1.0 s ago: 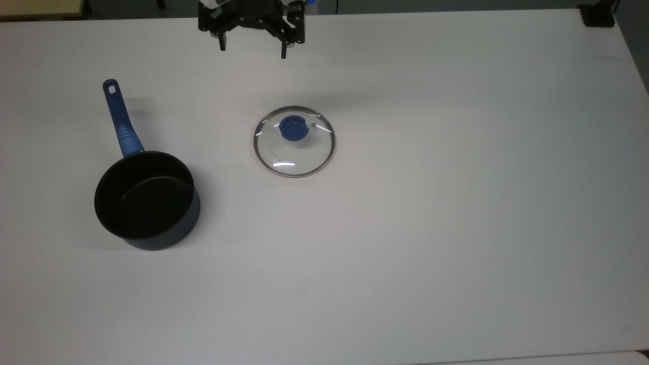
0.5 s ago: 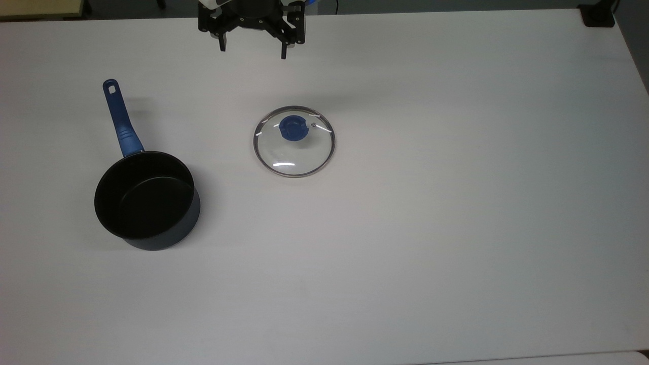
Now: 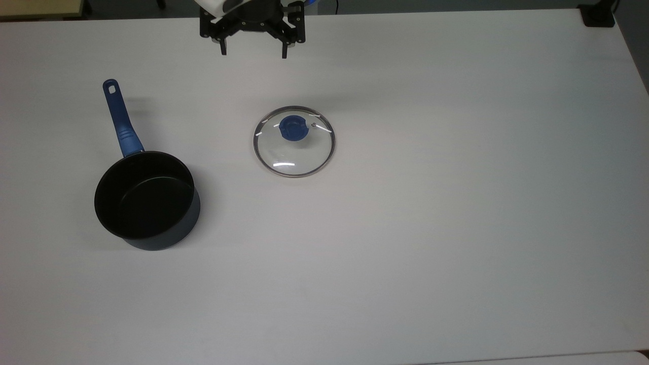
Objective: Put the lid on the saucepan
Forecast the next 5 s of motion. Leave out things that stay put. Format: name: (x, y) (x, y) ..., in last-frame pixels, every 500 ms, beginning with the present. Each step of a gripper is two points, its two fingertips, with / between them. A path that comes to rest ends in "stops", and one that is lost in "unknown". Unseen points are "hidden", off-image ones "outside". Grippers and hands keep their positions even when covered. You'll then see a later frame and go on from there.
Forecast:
glass lid with blue knob: (294, 141) (294, 141) (294, 141) (294, 141) (294, 141) (293, 141) (291, 143) (280, 143) (232, 141) (172, 149) (146, 179)
gripper: (227, 51)/(282, 54) (246, 69)/(297, 68) (274, 101)/(319, 93) (280, 124)/(321, 112) (275, 131)/(314, 117) (274, 136)/(307, 125) (279, 136)/(304, 127) (271, 136)/(298, 128) (219, 127)/(251, 122) (144, 125)/(179, 122) (122, 168)/(157, 166)

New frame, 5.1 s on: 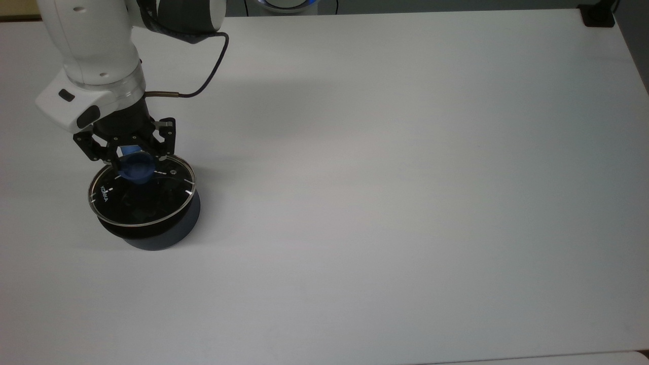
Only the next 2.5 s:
gripper: (122, 170)/(157, 167) (125, 174)/(160, 171) (120, 174)/(168, 170) (118, 169)/(172, 167) (194, 97)/(251, 101) (229, 54)/(284, 63)

